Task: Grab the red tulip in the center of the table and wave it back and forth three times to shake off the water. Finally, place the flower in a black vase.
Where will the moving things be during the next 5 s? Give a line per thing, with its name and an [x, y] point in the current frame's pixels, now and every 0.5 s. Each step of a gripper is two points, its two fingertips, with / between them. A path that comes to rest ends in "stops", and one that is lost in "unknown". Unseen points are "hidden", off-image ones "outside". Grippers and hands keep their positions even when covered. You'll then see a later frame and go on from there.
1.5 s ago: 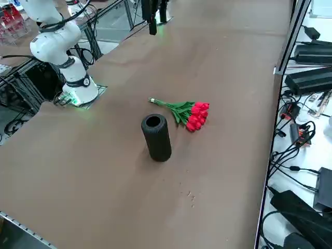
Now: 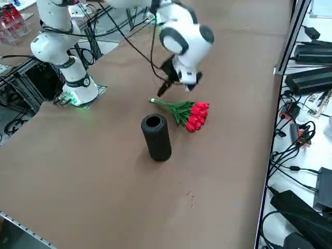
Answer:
gripper: [158, 95]/[167, 85] [165, 106]/[176, 97] [163, 110]/[175, 101] [164, 112]/[176, 103] [161, 111]/[172, 103] [161, 112]/[173, 104] [162, 114]/[174, 105] [162, 114]/[174, 105] [159, 111]/[172, 103] [161, 112]/[172, 104] [164, 110]/[167, 108]

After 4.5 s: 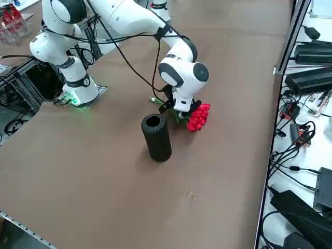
red tulip bouquet: [187, 113] [188, 114] [188, 115] [202, 92] [209, 68] [195, 42] [181, 17] [182, 11] [189, 13] [193, 14] [191, 15]
gripper: [161, 112]/[172, 104] [164, 110]/[167, 108] [168, 109]/[170, 108] [179, 98]/[181, 97] [193, 70]/[195, 68] [185, 45]/[188, 44] [176, 44]/[179, 43] [183, 41]/[186, 40] [210, 7]/[211, 6] [196, 15]/[198, 14] [170, 37]/[172, 36]

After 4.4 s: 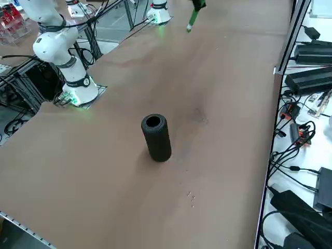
red tulip bouquet: [194, 13] [192, 14] [189, 15] [183, 15] [175, 14] [166, 13] [174, 10] [181, 8] [178, 11] [173, 15] [176, 18]
gripper: [200, 10]/[202, 9] [175, 33]/[178, 32] [180, 28]/[182, 27] [199, 0]/outside [189, 7]/[190, 6] [165, 31]/[167, 29] [185, 13]/[186, 12] outside [187, 4]/[189, 3] [170, 28]/[172, 27] [166, 53]/[169, 52]

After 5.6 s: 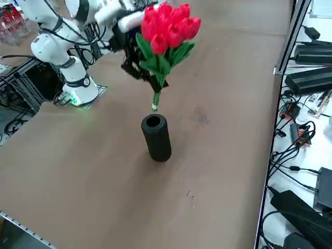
red tulip bouquet: [166, 47] [163, 58] [159, 70] [158, 84] [164, 95] [165, 104] [152, 106] stops
gripper: [160, 92]/[163, 90] [156, 103]/[159, 101] [160, 107]/[162, 105] [160, 119]/[163, 116] [152, 120]/[168, 107] [133, 108]/[154, 94] [115, 69]/[138, 57] [127, 53]/[145, 41] [154, 33]/[163, 21] [168, 24]/[174, 14] [164, 29]/[171, 18]

